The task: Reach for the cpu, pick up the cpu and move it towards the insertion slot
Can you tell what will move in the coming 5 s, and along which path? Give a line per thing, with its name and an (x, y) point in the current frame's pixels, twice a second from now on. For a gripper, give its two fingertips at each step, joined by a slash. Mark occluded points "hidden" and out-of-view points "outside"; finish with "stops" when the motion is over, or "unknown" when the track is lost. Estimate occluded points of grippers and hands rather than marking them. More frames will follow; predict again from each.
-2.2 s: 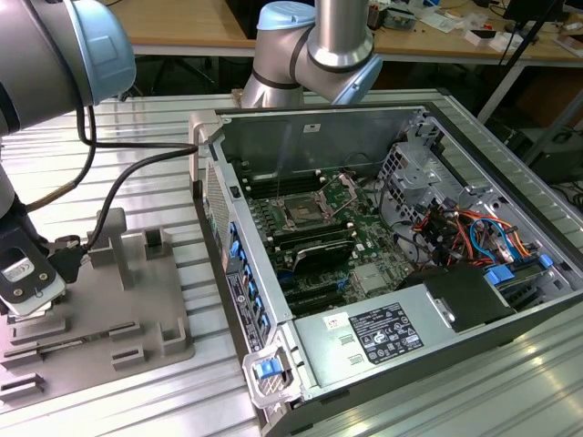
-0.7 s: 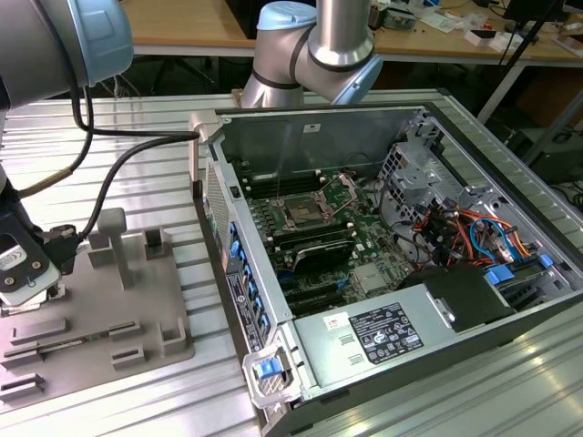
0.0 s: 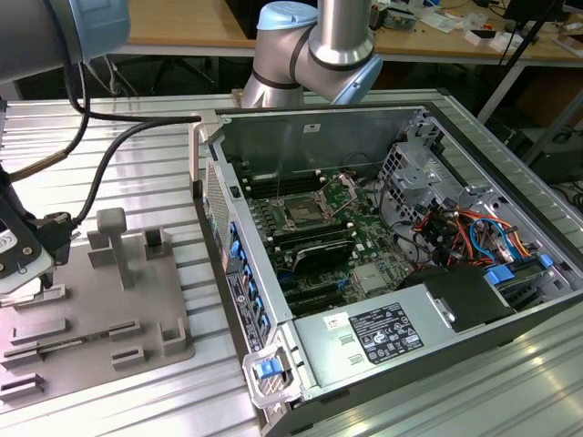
silver square CPU: (16, 289) (11, 283) (9, 279) (7, 276) (6, 274) (5, 272) (4, 271) (4, 269) (3, 267) stops
gripper: (54, 291)/(9, 301) (50, 286)/(4, 295) (48, 282)/(1, 292) (48, 282)/(1, 292) (46, 279)/outside (44, 276)/outside (44, 276)/outside (43, 275)/outside (43, 274)/outside (41, 271)/outside (40, 271)/outside

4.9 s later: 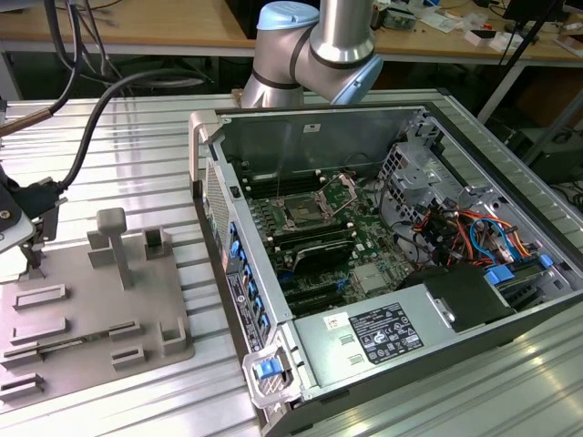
silver square CPU: (1, 264) (0, 261) (0, 258) (0, 249) (0, 242) (0, 239) (0, 238) (0, 237) (0, 234) stops
gripper: (40, 271)/outside (39, 269)/outside (37, 266)/outside (35, 263)/outside (32, 251)/outside (30, 247)/outside (30, 246)/outside (34, 246)/outside stops

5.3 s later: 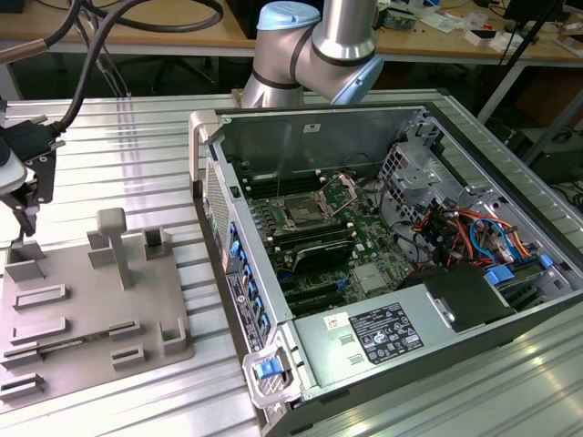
gripper: (34, 241)/outside (38, 240)/outside (40, 240)/outside (39, 238)/outside (39, 238)/outside (43, 238)/outside (44, 237)/outside (42, 234)/outside (42, 234)/outside (43, 233)/outside (47, 233)/outside

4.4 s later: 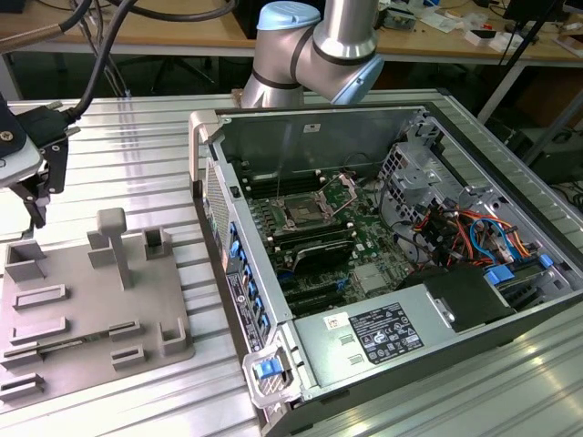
silver square CPU: (2, 221) (2, 221) (3, 220) (4, 219) (9, 218) (10, 216) (11, 215) (14, 213) (16, 211) (19, 208) (24, 207)
gripper: (42, 233)/outside (47, 233)/outside (47, 232)/outside (46, 231)/outside (52, 230)/outside (52, 228)/outside (53, 228)/outside (55, 227)/outside (53, 223)/outside (56, 221)/(0, 230) (64, 220)/(9, 228)

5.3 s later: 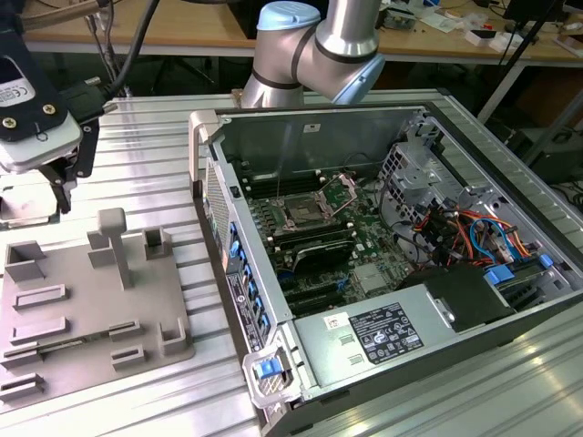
silver square CPU: (28, 207) (35, 206) (39, 205) (43, 205) (45, 204) (47, 203) (50, 202) (49, 200) (48, 198) (47, 195) (46, 193)
gripper: (67, 219)/(12, 228) (74, 218)/(20, 227) (78, 218)/(24, 226) (80, 217)/(26, 226) (82, 217)/(28, 226) (85, 217)/(31, 225) (87, 216)/(34, 224) (85, 210)/(31, 218) stops

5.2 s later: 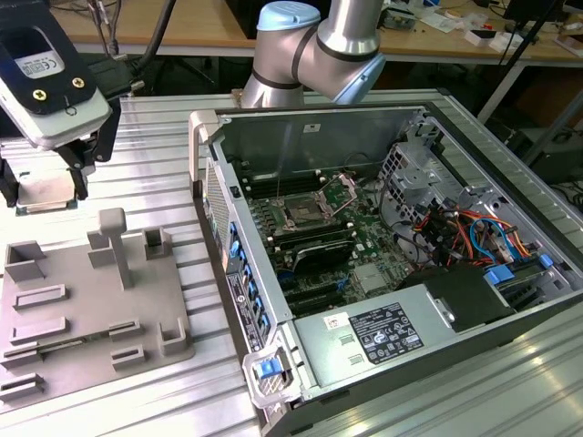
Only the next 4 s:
silver square CPU: (46, 192) (42, 186) (39, 178) (40, 178) (47, 177) (53, 176) (58, 176) (64, 175) (69, 175)
gripper: (84, 207)/(29, 215) (82, 202)/(26, 210) (79, 194)/(22, 202) (79, 194)/(21, 202) (82, 193)/(24, 201) (91, 192)/(34, 200) (95, 192)/(39, 199) (98, 191)/(42, 199) (103, 191)/(47, 198)

